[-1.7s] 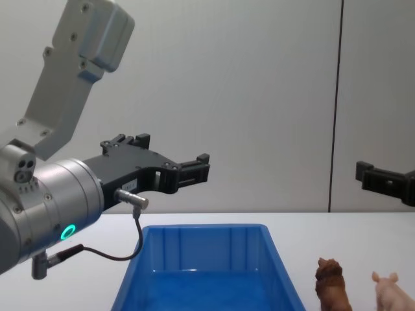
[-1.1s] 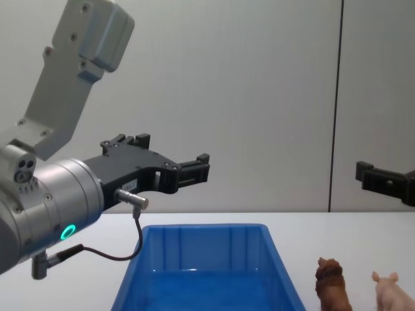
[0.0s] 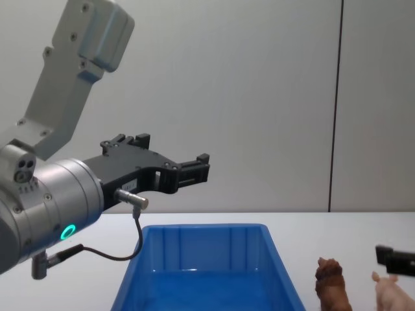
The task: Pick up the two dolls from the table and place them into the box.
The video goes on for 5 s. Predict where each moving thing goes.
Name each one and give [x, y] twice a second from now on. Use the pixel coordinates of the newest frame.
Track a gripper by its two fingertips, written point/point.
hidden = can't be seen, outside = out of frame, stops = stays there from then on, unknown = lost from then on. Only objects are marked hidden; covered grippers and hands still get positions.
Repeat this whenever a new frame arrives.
pink toy pig: [395, 299] [395, 299] [395, 299] [386, 265] [378, 231] [311, 249] [231, 281] [180, 299] [184, 301] stops
right gripper: [379, 254]/[414, 244] outside outside outside [366, 244]/[402, 236] [313, 232]/[347, 223] [247, 216]/[279, 206] [231, 217]/[275, 203] [275, 227]/[323, 213] [293, 245]/[334, 233] [303, 263]/[334, 253]

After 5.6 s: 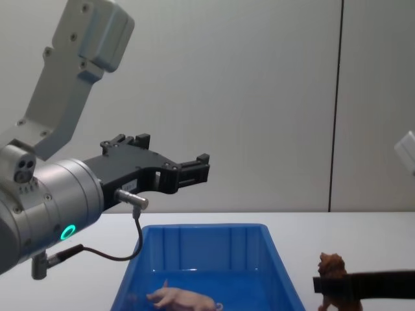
brown toy lion: [338, 290] [323, 241] [267, 192] [190, 281] stops
left gripper: [145, 139]/[204, 160] [145, 139]/[204, 160] [145, 139]/[204, 160] [145, 139]/[204, 160] [145, 139]/[204, 160] [138, 142]/[198, 163] [106, 162]/[168, 184] [72, 215]/[134, 233] [38, 268]/[100, 282] [18, 300]/[79, 310] outside
right gripper: [315, 285]/[334, 279] [299, 231]/[317, 226] [242, 185]/[261, 181] [205, 195]/[243, 189] [250, 208]/[292, 199] [290, 219]/[335, 208] [307, 224]/[351, 212] [309, 225]/[354, 212] [312, 226]/[356, 213] stops

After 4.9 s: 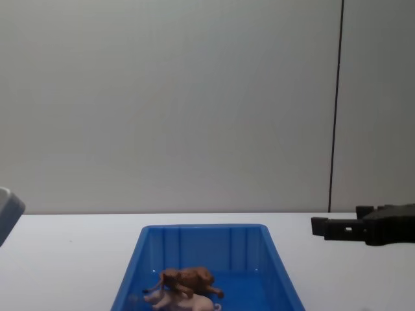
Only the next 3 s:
blue rubber duck: hidden [60, 292] [117, 210] [177, 174] [199, 217] [221, 259] [234, 285]
left gripper: outside [41, 281]/[79, 293] [101, 200]/[134, 212] [163, 166]/[192, 177] [167, 159]/[206, 175] [170, 152]/[219, 173] [172, 148]/[228, 172]

